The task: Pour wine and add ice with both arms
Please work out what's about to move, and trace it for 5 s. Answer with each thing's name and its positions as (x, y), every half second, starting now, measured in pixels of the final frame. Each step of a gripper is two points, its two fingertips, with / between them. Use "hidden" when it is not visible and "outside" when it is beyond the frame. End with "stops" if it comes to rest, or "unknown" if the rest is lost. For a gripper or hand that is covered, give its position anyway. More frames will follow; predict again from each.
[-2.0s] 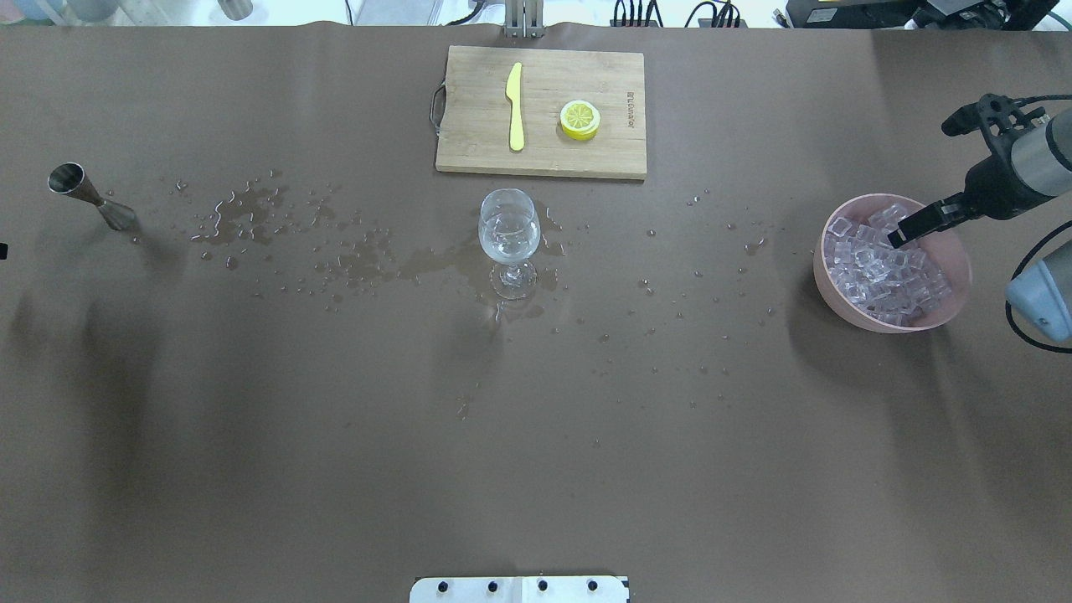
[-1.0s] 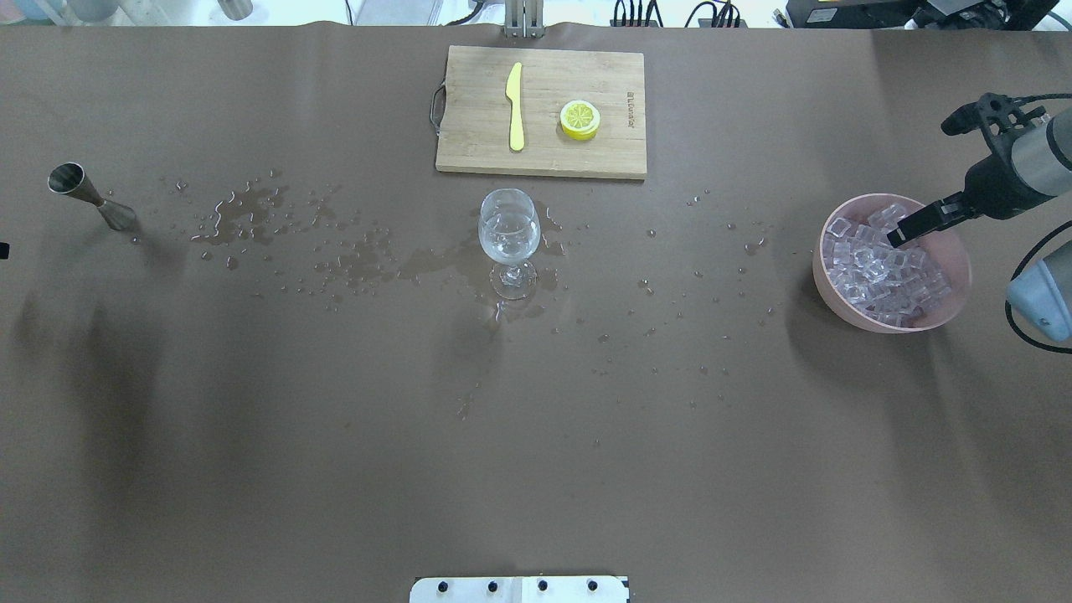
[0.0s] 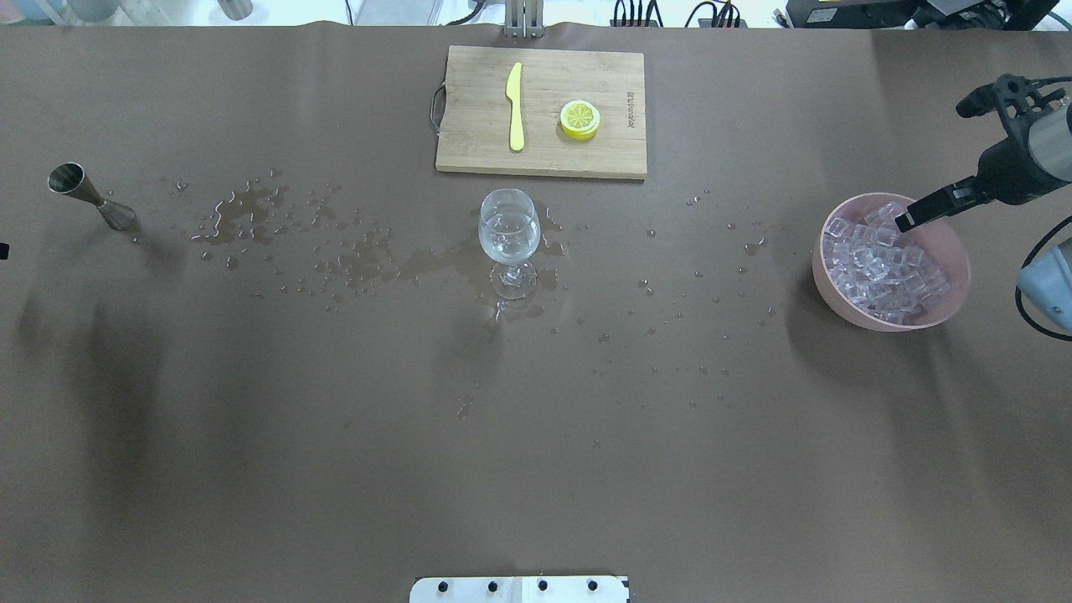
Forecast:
robot's left gripper: outside/(6, 253) outside/(1, 257) outside outside outside outside outside outside/(2, 225) outside outside/(15, 211) (6, 194)/(61, 211)
robot's right gripper: (899, 226)/(945, 211) (934, 201)/(983, 188) (987, 188)/(1036, 174) (1049, 189)/outside outside outside outside outside outside stops

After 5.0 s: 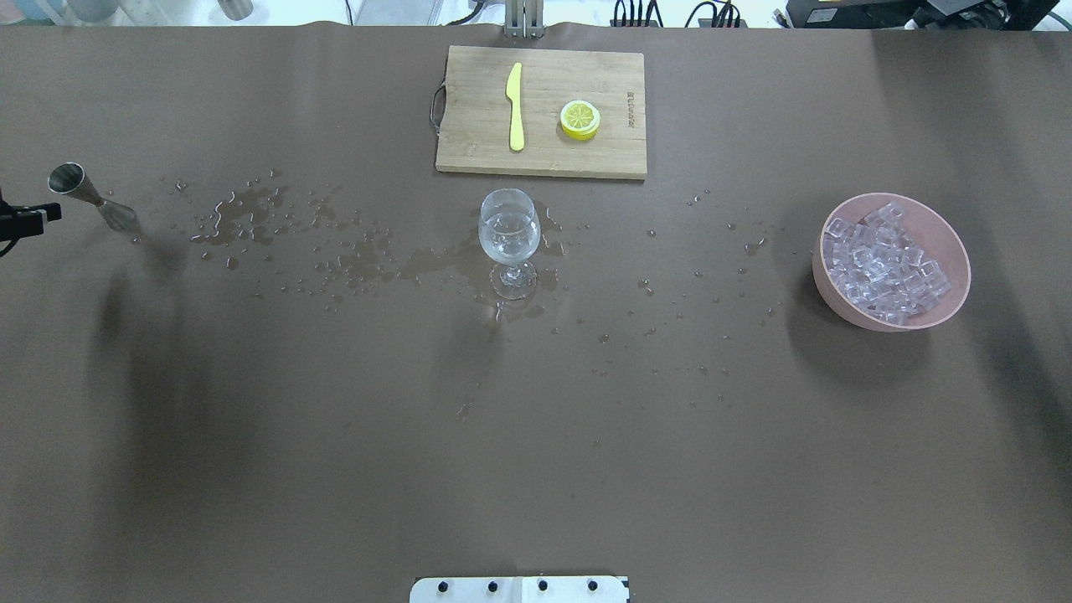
steel jigger: (94, 198) (94, 198) (94, 198) (94, 198) (94, 198) (94, 198) (94, 198) (94, 198) (96, 197) (102, 190) (134, 166)
robot's left gripper: (2, 193)/(57, 210) (30, 202)/(86, 218) (39, 204)/(95, 220) (54, 199)/(107, 215) (66, 196)/(119, 212) (68, 191)/(122, 207) (67, 186)/(123, 201) (68, 187)/(124, 201) (88, 188)/(117, 194) (105, 182)/(122, 185) (140, 154)/(157, 158)
robot's right gripper: outside outside outside outside (1070, 221)/outside (1065, 221)/outside stops

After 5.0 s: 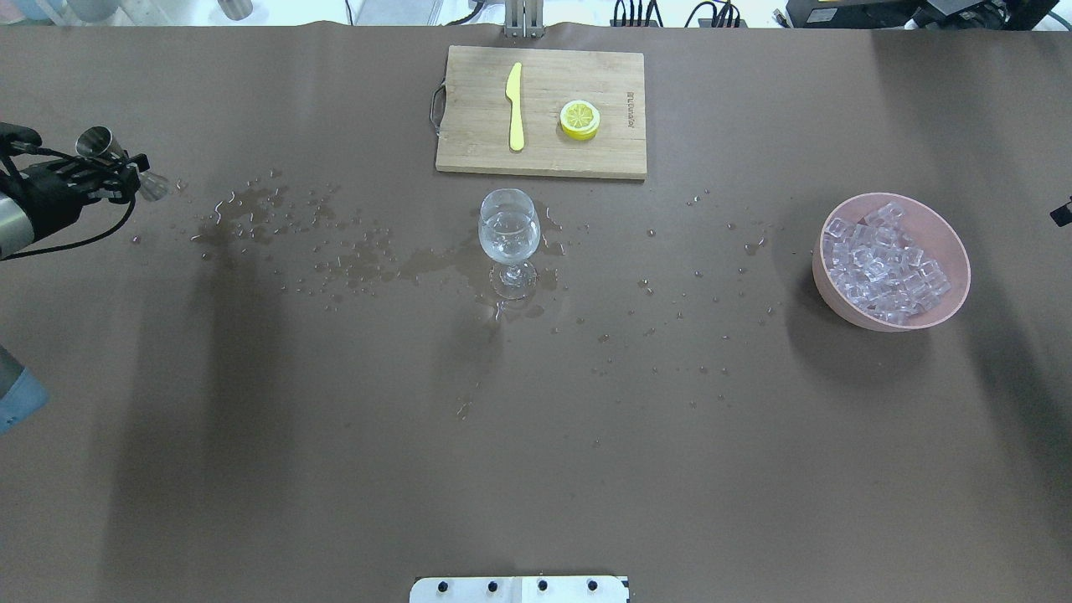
steel jigger: (124, 164) (235, 180) (375, 207) (437, 213) (461, 205) (462, 186) (454, 171) (450, 167) (427, 155) (372, 131) (316, 106)
robot's left gripper: (135, 157)/(151, 161) (236, 167)/(253, 172) (389, 196)/(410, 205) (423, 200)/(442, 215) (446, 190)/(463, 207) (453, 169)/(464, 189) (454, 154)/(461, 176) (454, 151)/(456, 173) (451, 144)/(449, 167) (449, 131)/(444, 154) (392, 88)/(398, 112)

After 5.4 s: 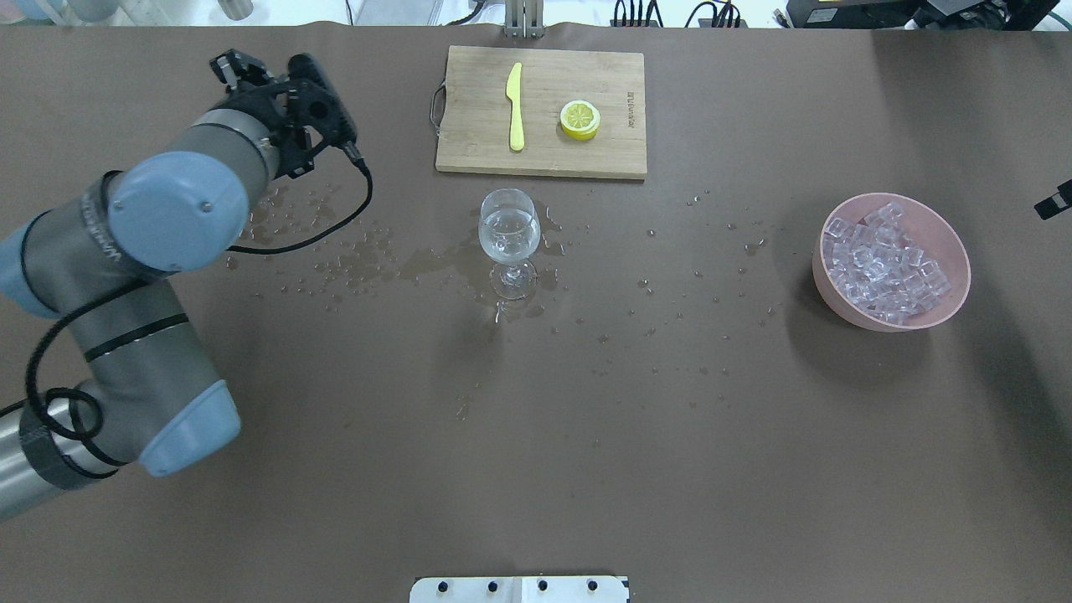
steel jigger: (275, 87) (154, 156) (83, 175) (77, 189) (82, 202) (84, 211) stops
robot's left gripper: (281, 85)/(295, 107) (151, 141)/(169, 154) (84, 165)/(102, 173) (86, 183)/(103, 188) (86, 190)/(102, 195) (66, 191)/(111, 206) (2, 236)/(52, 255) outside/(7, 274) outside outside outside
robot's right gripper: (1041, 213)/outside (1034, 207)/outside (1031, 202)/outside (1030, 199)/outside (1028, 199)/outside (1028, 200)/outside (1028, 199)/outside (1027, 194)/outside (1019, 187)/(1069, 176) (964, 191)/(1023, 183) (902, 240)/(963, 228)

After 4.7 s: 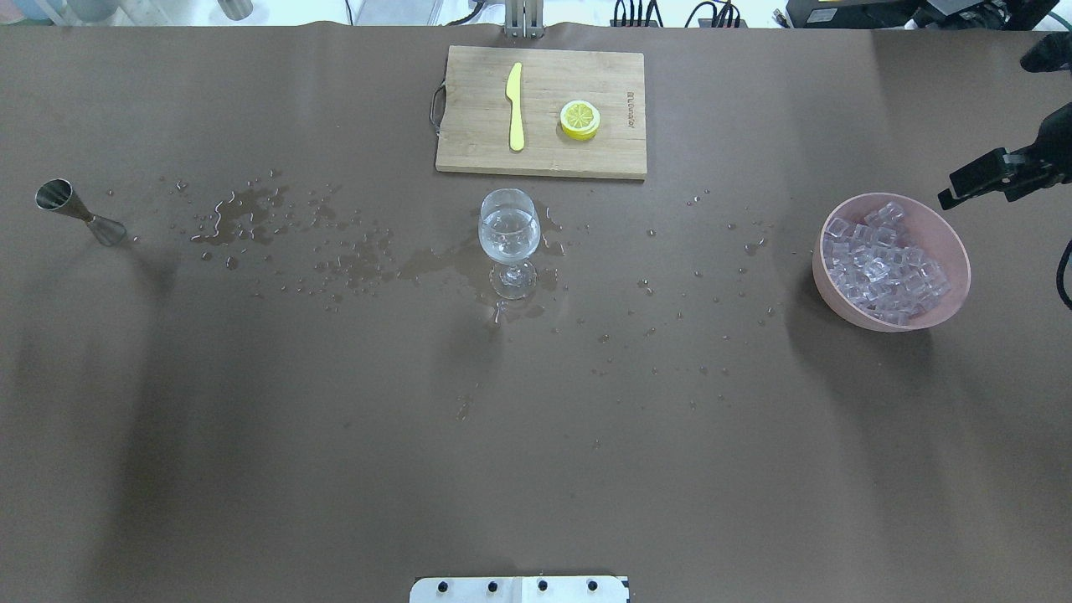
clear ice cube: (869, 278) (869, 278) (869, 278) (869, 278) (869, 278) (867, 270) (856, 247) (752, 213) (605, 227) (548, 215) (512, 212)
robot's right gripper: (943, 203)/(1004, 195) (887, 259)/(946, 246) (863, 286)/(921, 271) (857, 291)/(905, 277) (853, 284)/(890, 273) (862, 281)/(877, 276) (853, 248)/(869, 244) (737, 212)/(755, 211) (589, 231)/(609, 233) (516, 220)/(536, 224) (495, 211)/(514, 215)

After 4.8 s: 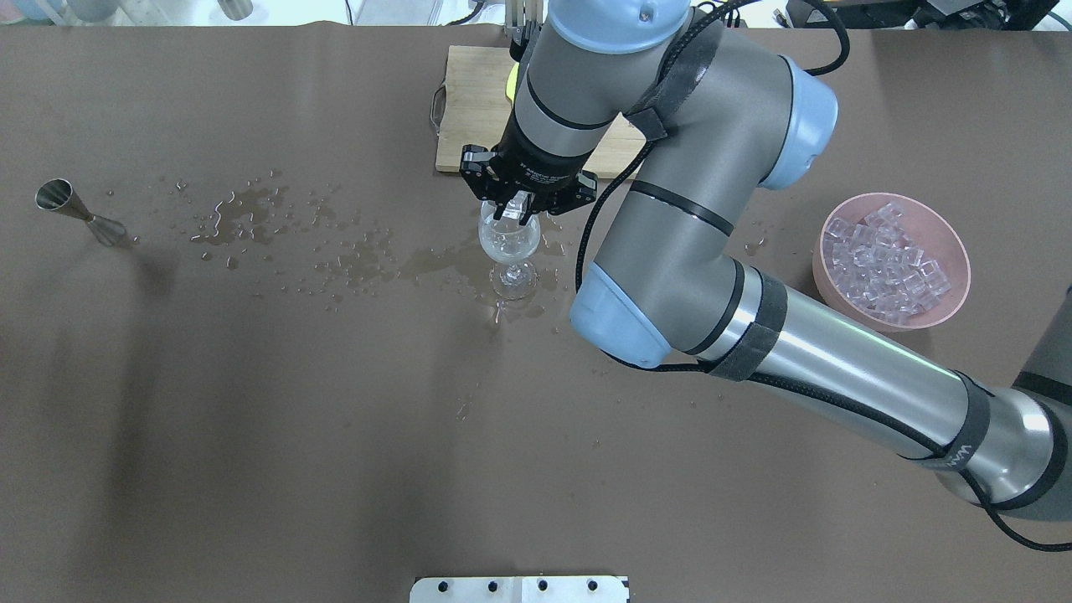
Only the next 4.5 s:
clear ice cube: (513, 208) (511, 218) (510, 228) stops
robot's right gripper: (500, 214)/(520, 218) (485, 207)/(520, 214) (508, 184)/(582, 200) (747, 155)/(814, 163) (970, 189)/(1029, 177) outside outside stops

